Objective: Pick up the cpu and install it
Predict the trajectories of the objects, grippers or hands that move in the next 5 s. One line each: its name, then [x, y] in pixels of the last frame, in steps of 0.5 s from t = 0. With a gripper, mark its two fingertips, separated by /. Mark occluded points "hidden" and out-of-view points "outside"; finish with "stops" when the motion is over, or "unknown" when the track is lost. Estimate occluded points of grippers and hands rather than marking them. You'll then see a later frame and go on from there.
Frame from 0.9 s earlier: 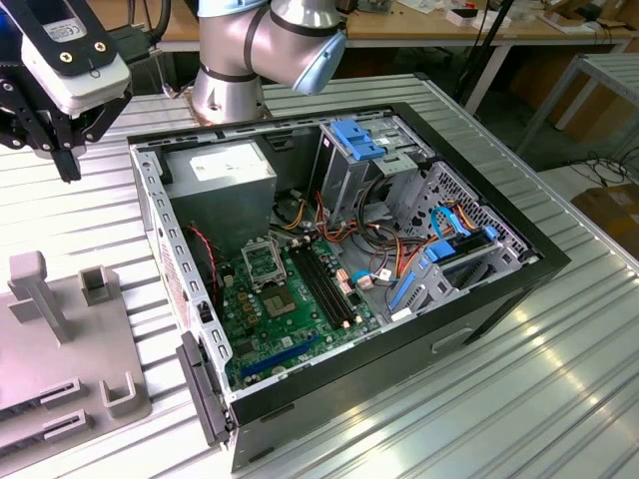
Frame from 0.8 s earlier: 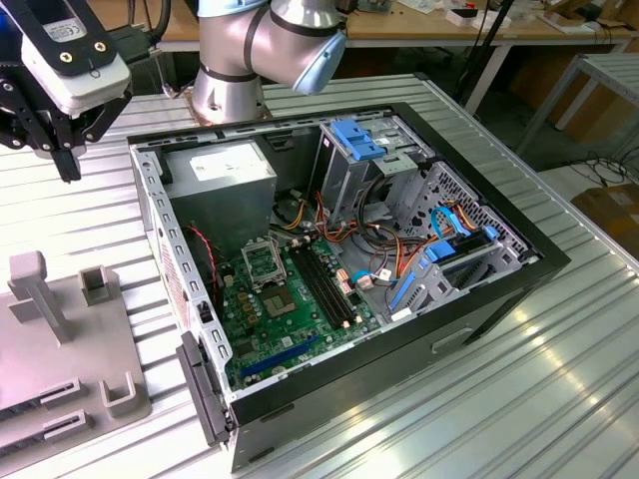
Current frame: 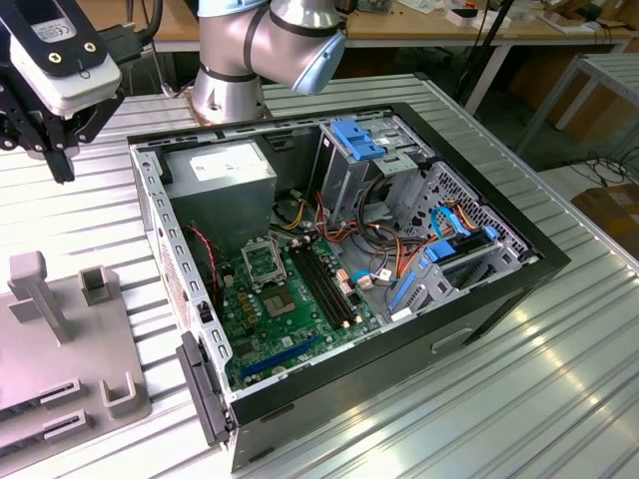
gripper: [65, 174]/[64, 174] [60, 175]/[60, 175] [56, 176]/[55, 176] [51, 176]/[51, 176] [47, 177]/[46, 177] [42, 178]/[42, 178] [36, 178]/[36, 178] [32, 179]/[31, 179] [25, 180]/[25, 180] [11, 183]/[10, 183] [0, 187]/outside

